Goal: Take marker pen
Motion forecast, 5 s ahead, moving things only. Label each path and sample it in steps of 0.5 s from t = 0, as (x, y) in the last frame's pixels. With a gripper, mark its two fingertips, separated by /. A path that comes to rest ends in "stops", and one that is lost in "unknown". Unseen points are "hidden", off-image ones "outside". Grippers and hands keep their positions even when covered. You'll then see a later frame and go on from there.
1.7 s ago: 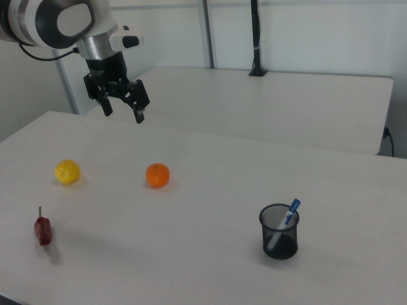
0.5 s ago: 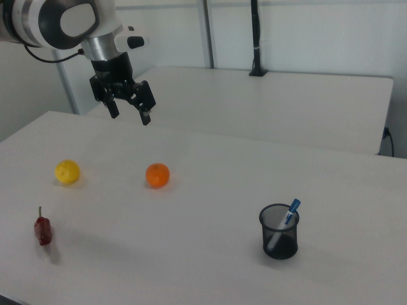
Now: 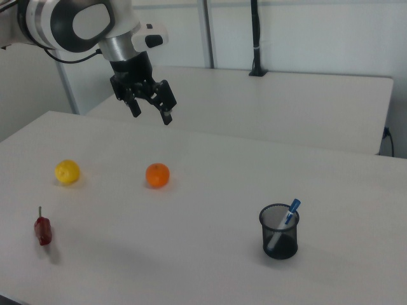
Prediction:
blue and white marker pen: (283, 224) (283, 224) (283, 224) (283, 224) (283, 224) (283, 224) (283, 224) (286, 221) (291, 217) (294, 208) (277, 159)
black mesh pen holder: (279, 231) (279, 231) (279, 231) (279, 231) (279, 231) (279, 231) (279, 231) (282, 233) (286, 236) (290, 238) (290, 238)
gripper: (168, 124)/(140, 117) (203, 120)/(175, 113) (242, 125)/(216, 117) (269, 146)/(248, 138) (291, 166)/(271, 158) (297, 183)/(279, 176) (301, 194)/(285, 187) (307, 207)/(292, 201) (305, 205)/(299, 203) (311, 182)/(305, 180) (295, 127)/(288, 125)

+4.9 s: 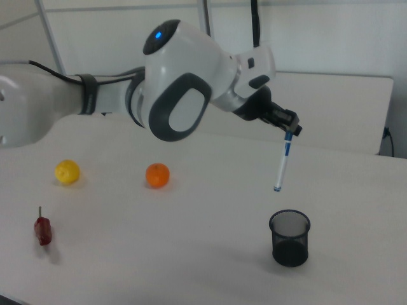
blue and white marker pen: (284, 160) (221, 154) (175, 159) (149, 179) (141, 191) (143, 198) (144, 202) (144, 204) stops
gripper: (300, 132)/(293, 130) (238, 120)/(232, 118) (178, 136)/(172, 134) (158, 160)/(153, 158) (159, 175)/(153, 174) (160, 184)/(154, 182) (161, 186)/(155, 184) (169, 186)/(147, 179) (168, 171)/(143, 164) (145, 145)/(118, 137) (121, 129)/(95, 120)

